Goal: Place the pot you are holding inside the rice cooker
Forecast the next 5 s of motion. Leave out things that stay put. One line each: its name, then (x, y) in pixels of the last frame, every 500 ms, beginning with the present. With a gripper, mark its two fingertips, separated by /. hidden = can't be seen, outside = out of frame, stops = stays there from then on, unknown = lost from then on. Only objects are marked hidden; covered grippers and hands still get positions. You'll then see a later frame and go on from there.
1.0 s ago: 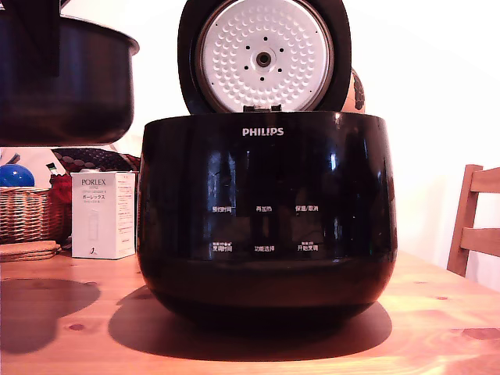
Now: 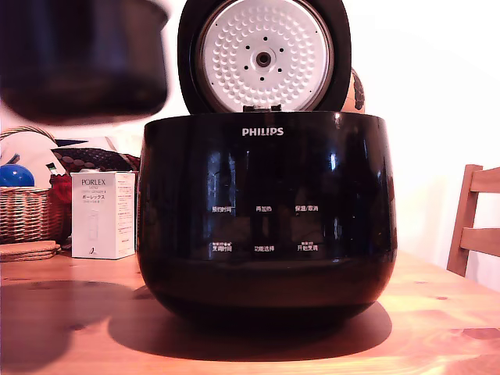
black inner cooking pot: (81, 54) (156, 37) (211, 26) (233, 55) (255, 84) (254, 93) (257, 116) (259, 116) (263, 149) (264, 167) (264, 167)
black robot gripper: (73, 40)/(80, 43) (150, 17)/(155, 22) (208, 6)/(212, 11) (229, 41)/(232, 44) (251, 75)/(252, 77) (258, 85)/(257, 86) (264, 109)/(262, 107) (266, 110)/(264, 109) (270, 113)/(259, 98) (274, 67)/(265, 65) (193, 19)/(192, 17)

